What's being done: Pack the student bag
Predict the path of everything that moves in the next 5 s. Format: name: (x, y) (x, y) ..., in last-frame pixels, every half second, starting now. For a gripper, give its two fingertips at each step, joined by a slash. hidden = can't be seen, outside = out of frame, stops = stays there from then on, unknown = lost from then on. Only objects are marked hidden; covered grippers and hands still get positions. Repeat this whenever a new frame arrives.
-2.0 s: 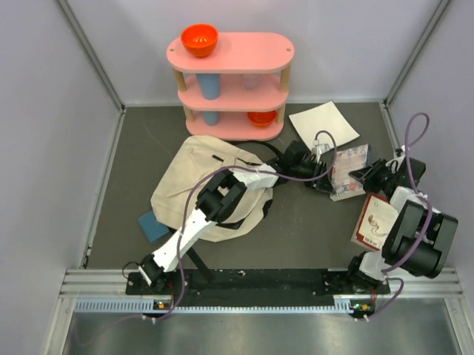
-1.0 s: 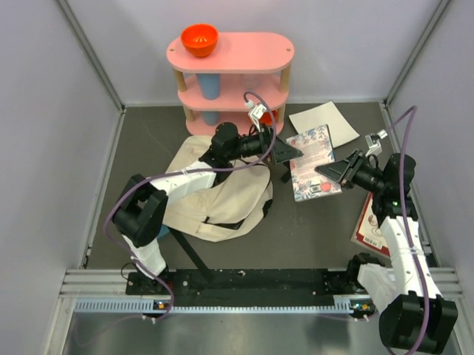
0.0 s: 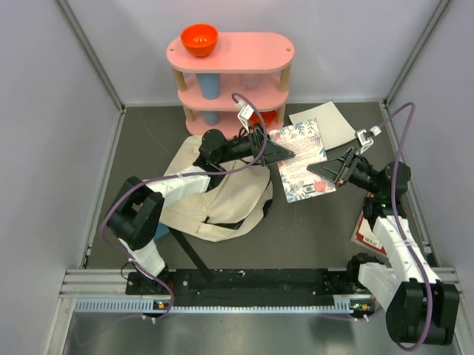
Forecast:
floral-patterned book: (302, 160) (296, 163) (272, 147) (271, 143) (268, 143) (273, 148) (281, 154) (304, 167) (326, 182) (314, 183) (288, 184)
robot's left gripper: (291, 148)/(294, 153) (289, 149)/(289, 150) (261, 137)/(262, 136) (260, 133)/(261, 133) (258, 133)/(259, 132) (262, 137)/(263, 136) (264, 141)/(266, 140) (250, 163)/(270, 171) (247, 187)/(267, 202) (250, 187)/(250, 188) (230, 163)/(230, 163)
robot's right gripper: (308, 166)/(308, 167) (303, 165)/(304, 167) (298, 175)/(306, 181) (284, 171)/(289, 177) (292, 172)/(298, 176) (284, 168)/(287, 174) (282, 164)/(282, 165) (314, 174)/(316, 176) (328, 190)/(331, 192) (320, 194)/(324, 196) (293, 186)/(295, 188)

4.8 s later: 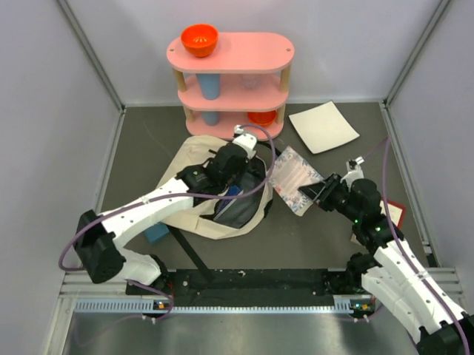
floral-patterned book: (295, 181) (274, 189) (252, 196) (233, 191) hidden hidden hidden hidden hidden hidden hidden
robot's left gripper: (237, 169)/(237, 169) (227, 162)/(227, 162) (230, 164)/(230, 164) (232, 165)/(232, 165) (231, 164)/(231, 164) (230, 163)/(230, 163) (232, 166)/(232, 166) (232, 157)/(255, 166) (265, 159)/(284, 172) (273, 166)/(290, 179) (279, 171)/(295, 182)
robot's right gripper: (300, 188)/(303, 190) (282, 191)/(284, 193) (264, 202)/(266, 204) (224, 180)/(227, 182) (209, 180)/(217, 185) (224, 186)/(236, 191) (223, 187)/(228, 189) (293, 175)/(313, 187) (375, 203)/(391, 227) (396, 215)/(410, 240) (383, 210)/(397, 234)

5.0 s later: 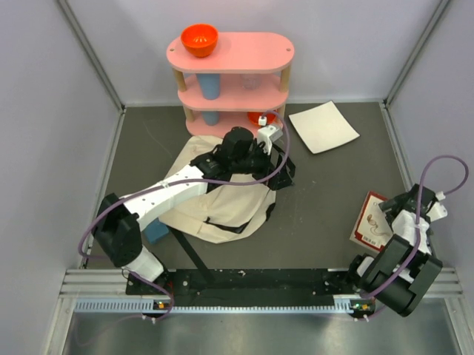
red and cream book: (377, 222) (352, 210) (331, 201) (327, 199) (327, 198) (326, 196) (320, 175) (324, 175) (325, 176) (311, 176) (297, 172)
robot's left gripper: (277, 171)/(294, 183) (297, 173)/(313, 181) (304, 196)/(320, 200) (308, 200)/(321, 202) (311, 198)/(316, 199) (317, 196)/(317, 196) (311, 178)/(311, 178) (311, 175)/(311, 175) (295, 172)/(302, 173) (293, 154)/(302, 158) (297, 152)/(300, 155)
robot's right gripper: (384, 212)/(397, 236) (358, 194)/(372, 214) (336, 194)/(348, 210) (332, 196)/(343, 212) (334, 199)/(341, 210) (330, 199)/(339, 212) (328, 189)/(337, 204) (324, 176)/(328, 187) (323, 177)/(323, 178) (312, 174)/(312, 174) (296, 178)/(296, 178)

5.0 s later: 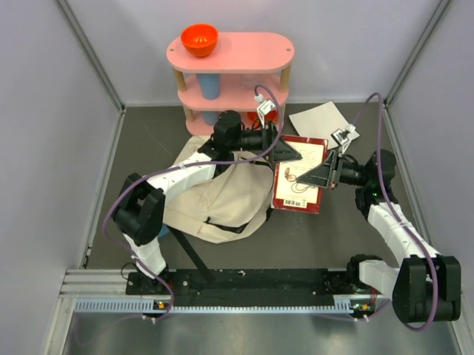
red and cream book: (299, 174) (273, 159) (257, 151) (258, 154) (273, 158) (308, 162) (331, 174) (328, 179) (312, 180) (276, 183) (250, 186)
robot's left gripper: (297, 152)/(301, 156) (278, 152)/(279, 152) (247, 136)/(248, 135) (248, 140)/(249, 140) (251, 143)/(252, 142) (245, 156)/(265, 159) (252, 192)/(271, 207) (258, 193)/(260, 195) (251, 177)/(251, 177) (229, 154)/(229, 154) (233, 159)/(233, 159)
robot's right gripper: (297, 179)/(297, 179) (294, 170)/(300, 173) (283, 178)/(289, 185) (276, 169)/(280, 175) (269, 169)/(269, 170) (302, 170)/(303, 171) (337, 187)/(338, 189) (336, 190)/(338, 191) (318, 191)/(320, 192) (281, 188)/(282, 189) (262, 194)/(263, 195)

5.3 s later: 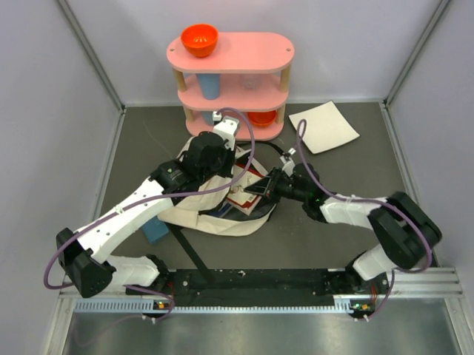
floral-patterned book: hidden hidden hidden hidden hidden hidden (258, 190) (256, 191) (245, 190) (244, 190) hidden
red and cream book: (238, 186) hidden hidden hidden hidden (223, 182) (255, 183) (256, 184) (245, 181) (244, 181) hidden
cream backpack: (217, 186) (217, 186) (217, 186) (217, 187) (218, 187) (222, 189) (254, 193) (254, 194) (241, 195) stops
robot's left gripper: (235, 160)/(235, 160) (236, 161)/(236, 161) (236, 160)/(236, 160) (235, 161)/(235, 161) (235, 161)/(235, 161) (241, 165)/(241, 165) (273, 161)/(273, 161) (267, 171)/(267, 171) (237, 157)/(237, 157) (238, 170)/(251, 180) (227, 140)/(247, 156)
robot's right gripper: (245, 190)/(246, 191) (211, 182)/(212, 183) (215, 178)/(228, 186) (240, 180)/(259, 183) (251, 174)/(274, 174) (272, 171)/(273, 171) (311, 194)/(311, 194) (293, 202)/(293, 202) (267, 207)/(267, 207) (288, 189)/(304, 195) (294, 172)/(307, 179)

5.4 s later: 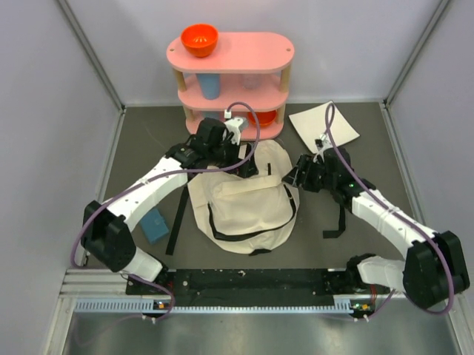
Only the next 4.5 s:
cream backpack: (244, 197) (244, 197) (244, 197) (245, 197) (254, 191) stops
robot's left gripper: (238, 164)/(257, 171) (217, 174)/(240, 179) (192, 210)/(215, 206) (203, 209)/(222, 203) (213, 179)/(230, 175) (189, 159)/(211, 155) (257, 174)/(278, 185) (273, 201)/(290, 210) (276, 204)/(284, 208) (278, 208)/(283, 210)
robot's right gripper: (283, 179)/(295, 182) (280, 175)/(298, 179) (283, 160)/(299, 169) (282, 167)/(283, 168) (299, 181)/(299, 181) (300, 189)/(300, 189) stops

